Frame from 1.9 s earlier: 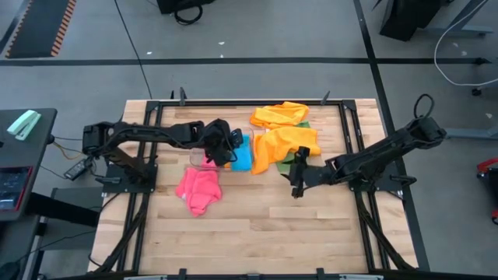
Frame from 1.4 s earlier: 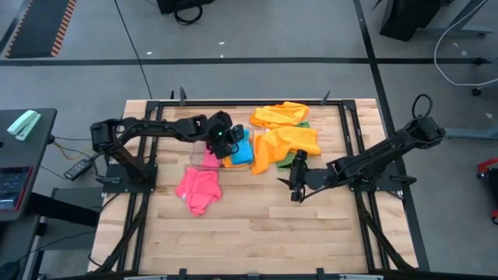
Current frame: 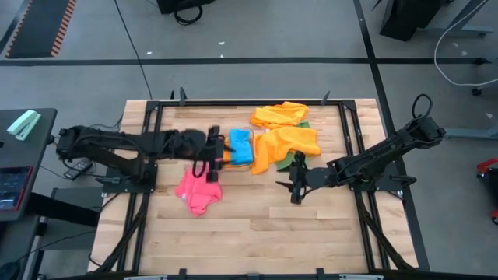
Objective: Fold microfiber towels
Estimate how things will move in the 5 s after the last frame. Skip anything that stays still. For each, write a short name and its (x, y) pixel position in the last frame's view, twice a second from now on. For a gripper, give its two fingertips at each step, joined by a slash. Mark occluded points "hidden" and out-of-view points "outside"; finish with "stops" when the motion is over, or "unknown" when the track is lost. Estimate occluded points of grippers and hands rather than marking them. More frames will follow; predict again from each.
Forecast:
pink microfiber towel: (199, 190) (199, 190) (199, 190) (199, 190) (199, 190) (228, 213) (241, 222) (241, 216) (246, 214) (253, 217) (273, 238)
robot's left gripper: (237, 152)/(237, 161) (234, 192)/(234, 198) (192, 200)/(195, 204) (187, 196)/(194, 203) (199, 200)/(199, 200) (229, 213)/(230, 214) (237, 212)/(237, 212) (244, 196)/(244, 197) (242, 195)/(243, 196) (239, 206)/(239, 208) (245, 240)/(245, 242)
robot's right gripper: (276, 182)/(277, 171) (270, 196)/(270, 185) (269, 202)/(268, 191) (271, 208)/(270, 197) (274, 212)/(273, 200) (264, 220)/(262, 208) (253, 228)/(250, 215) (251, 220)/(251, 209) (259, 222)/(260, 215) (278, 215)/(278, 214) (307, 238)/(307, 237)

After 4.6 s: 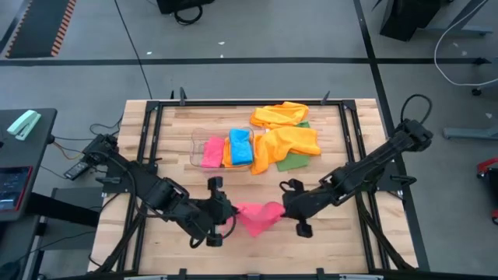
pink microfiber towel: (254, 217) (276, 242) (267, 226) (261, 208) (259, 204) (258, 208) (260, 208) (260, 208) (260, 210) (260, 211) (256, 214)
robot's left gripper: (240, 210)/(240, 212) (244, 241)/(244, 242) (236, 206)/(236, 207) (225, 180)/(225, 180) (227, 202)/(227, 203) (237, 217)/(237, 218) (237, 223)/(238, 224) (238, 228)/(238, 233) (235, 210)/(236, 219) (224, 197)/(228, 206) (225, 206)/(226, 209)
robot's right gripper: (281, 217)/(281, 216) (311, 238)/(311, 238) (294, 198)/(294, 198) (282, 166)/(282, 165) (284, 187)/(284, 186) (291, 198)/(291, 197) (294, 203)/(294, 202) (302, 212)/(297, 204) (291, 204)/(289, 195) (287, 202)/(285, 191) (283, 204)/(281, 193)

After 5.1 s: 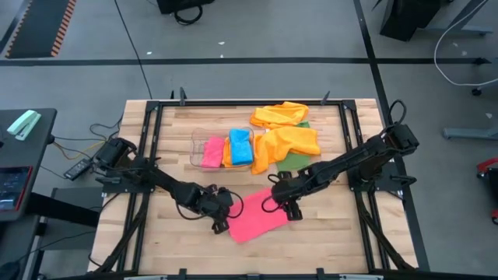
pink microfiber towel: (254, 215) (240, 222) (229, 229) (230, 227) (237, 220) (242, 213) (245, 208) stops
robot's left gripper: (227, 211)/(227, 212) (212, 225)/(213, 226) (192, 237)/(193, 237) (219, 229)/(219, 229) (233, 210)/(233, 211) (240, 203)/(240, 204) (249, 195)/(249, 195) (252, 193)/(252, 194) (254, 193)/(258, 200) (240, 207)/(242, 215) (233, 212)/(235, 219)
robot's right gripper: (279, 208)/(277, 197) (262, 221)/(260, 209) (254, 232)/(251, 220) (256, 225)/(252, 212) (259, 224)/(256, 212) (263, 219)/(259, 207) (263, 214)/(261, 202) (262, 214)/(260, 203) (263, 214)/(261, 202) (271, 217)/(269, 205) (255, 218)/(253, 205)

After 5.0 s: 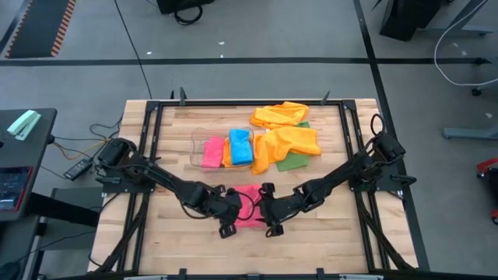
pink microfiber towel: (247, 205) (246, 206) (247, 207) (251, 208) (254, 209) (256, 209) (256, 209) (256, 208) (259, 222) stops
robot's left gripper: (233, 212)/(235, 219) (232, 215)/(234, 222) (231, 216)/(232, 222) (231, 216)/(233, 222) (237, 221)/(237, 228) (244, 219)/(241, 229) (244, 218)/(242, 228) (232, 239)/(231, 247) (235, 244)/(234, 249) (243, 241)/(242, 247) (250, 217)/(251, 225)
robot's right gripper: (255, 218)/(253, 205) (250, 219)/(248, 207) (254, 212)/(254, 211) (262, 217)/(262, 217) (270, 217)/(270, 215) (282, 218)/(280, 209) (263, 218)/(264, 207) (254, 218)/(258, 207) (266, 235)/(260, 225) (266, 230)/(259, 219) (264, 241)/(261, 227)

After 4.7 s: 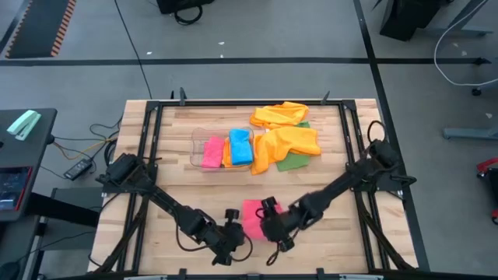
pink microfiber towel: (261, 220) (261, 220) (261, 226) (261, 231) (264, 244) (264, 242) (261, 239) (260, 238) (260, 237) (260, 236) (262, 232)
robot's left gripper: (245, 236)/(244, 243) (250, 211)/(251, 218) (248, 221)/(248, 226) (249, 222)/(249, 228) (249, 233)/(250, 237) (253, 238)/(253, 242) (254, 243)/(254, 244) (251, 239)/(252, 245) (251, 241)/(251, 247) (249, 241)/(249, 245) (246, 240)/(247, 243)
robot's right gripper: (267, 236)/(262, 224) (266, 243)/(263, 228) (271, 239)/(269, 229) (273, 242)/(272, 240) (281, 253)/(280, 252) (282, 247)/(281, 246) (277, 245)/(277, 243) (278, 247)/(278, 245) (278, 245)/(277, 243) (275, 242)/(274, 240) (273, 231)/(273, 229)

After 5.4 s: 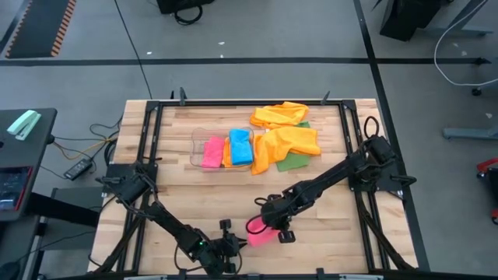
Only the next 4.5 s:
robot's right gripper: (273, 230)/(272, 228) (276, 235)/(275, 233) (277, 238)/(277, 236) (275, 235)/(275, 233) (274, 225)/(274, 223) (271, 218)/(270, 216) (267, 221)/(266, 215) (265, 214)/(263, 205) (258, 232)/(254, 222) (262, 228)/(259, 219)

